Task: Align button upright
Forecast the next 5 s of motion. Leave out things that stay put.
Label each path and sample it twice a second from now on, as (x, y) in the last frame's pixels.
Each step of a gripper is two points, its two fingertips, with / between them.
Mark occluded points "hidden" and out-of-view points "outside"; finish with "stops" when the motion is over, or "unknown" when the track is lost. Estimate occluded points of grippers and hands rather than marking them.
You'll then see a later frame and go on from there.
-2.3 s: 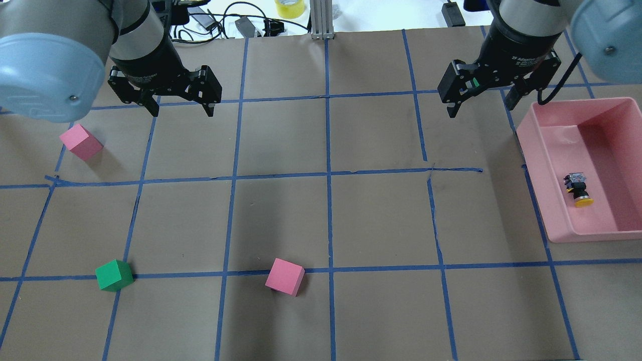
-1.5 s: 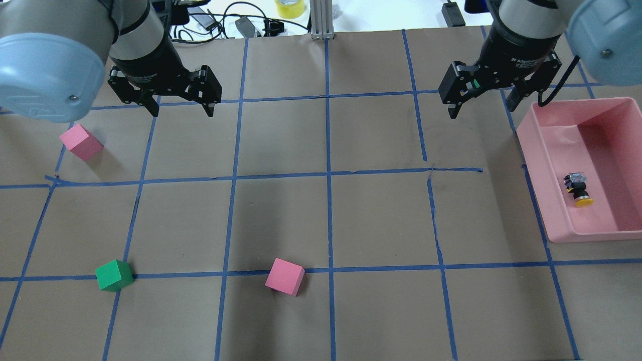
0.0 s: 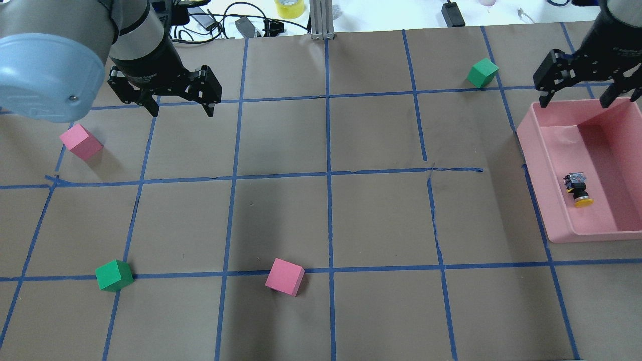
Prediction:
yellow-capped black push button: (579, 189) (579, 189) (579, 189) (579, 189) (579, 189) (579, 189) (579, 189) (581, 188) (592, 178) (609, 153) (546, 129)
robot's right gripper: (543, 102)/(600, 103) (587, 114)/outside (580, 130)/(628, 132) (578, 151)/(623, 150) (577, 166)/(620, 166) (569, 176)/(606, 175) (563, 182)/(601, 180) (571, 183)/(589, 182) (582, 173)/(599, 172) (604, 138)/(623, 137) (541, 117)/(559, 116)

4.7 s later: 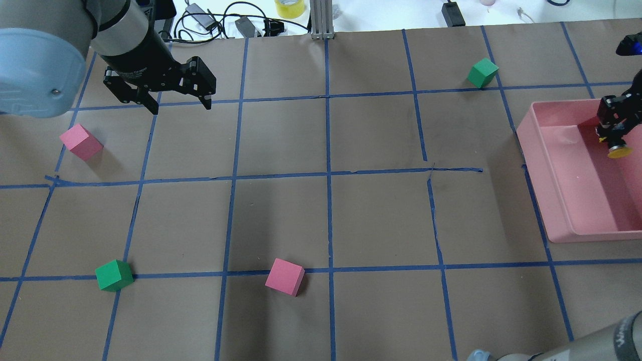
yellow-capped black push button: (615, 141) (506, 126) (397, 130) (340, 138) (325, 141) (322, 144) stops
robot's left gripper: (158, 110)/(207, 105) (159, 110)/(207, 105) (159, 110)/(207, 105) (159, 110)/(207, 105) (158, 110)/(207, 105) (158, 110)/(206, 105) (157, 110)/(206, 105) (157, 110)/(206, 105) (157, 110)/(206, 105) (157, 111)/(206, 105) (174, 116)/(220, 110)
robot's right gripper: (597, 128)/(616, 126) (493, 116)/(511, 115) (383, 125)/(400, 125) (334, 132)/(349, 134) (319, 136)/(334, 138) (317, 141)/(331, 142) (315, 139)/(329, 139) (309, 131)/(341, 130) (331, 126)/(368, 122) (395, 111)/(440, 111) (439, 108)/(487, 101)

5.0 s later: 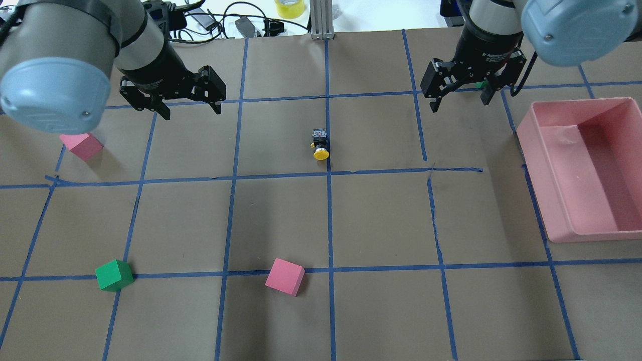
robot's left gripper: (170, 115)/(217, 110) (213, 128)/(255, 122) (248, 141)/(288, 135) (277, 167)/(313, 160) (289, 171)/(320, 164) (302, 158)/(331, 154) (305, 158)/(333, 155) (309, 153)/(332, 151) (313, 151)/(328, 150) (315, 138)/(330, 138) (311, 134)/(327, 135)
robot's right gripper: (434, 108)/(481, 102) (468, 107)/(519, 94) (445, 117)/(496, 110) (445, 121)/(497, 114) (446, 121)/(498, 114) (445, 121)/(496, 114) (444, 120)/(496, 113) (452, 114)/(505, 106) stops

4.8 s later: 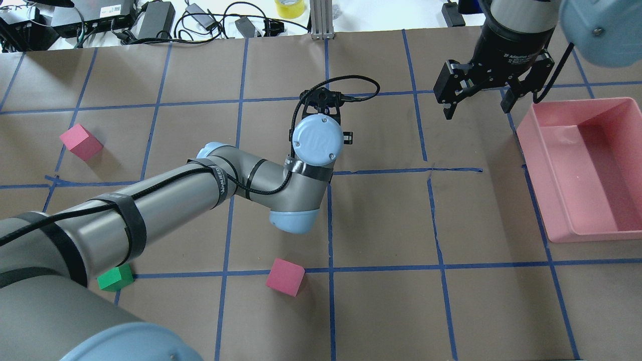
yellow-capped black push button: hidden (320, 134) (327, 145) (334, 158) (333, 161) (332, 163) (332, 167) stops
robot's left gripper: (313, 134)/(328, 135) (308, 142)/(325, 142) (319, 161)/(336, 157) (328, 168)/(341, 158) (325, 166)/(336, 155) (329, 168)/(340, 157) (328, 173)/(339, 161) (319, 178)/(341, 158) (293, 163)/(322, 138) (242, 139)/(282, 124) (188, 122)/(236, 120)

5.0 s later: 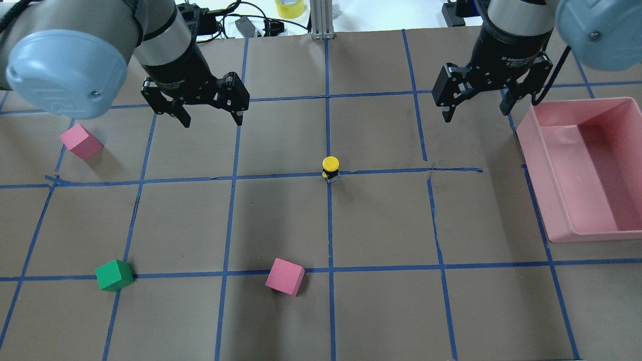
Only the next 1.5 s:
robot's left gripper: (191, 123)/(239, 121) (154, 95)/(202, 95) (128, 94)/(180, 94) (148, 97)/(199, 98)

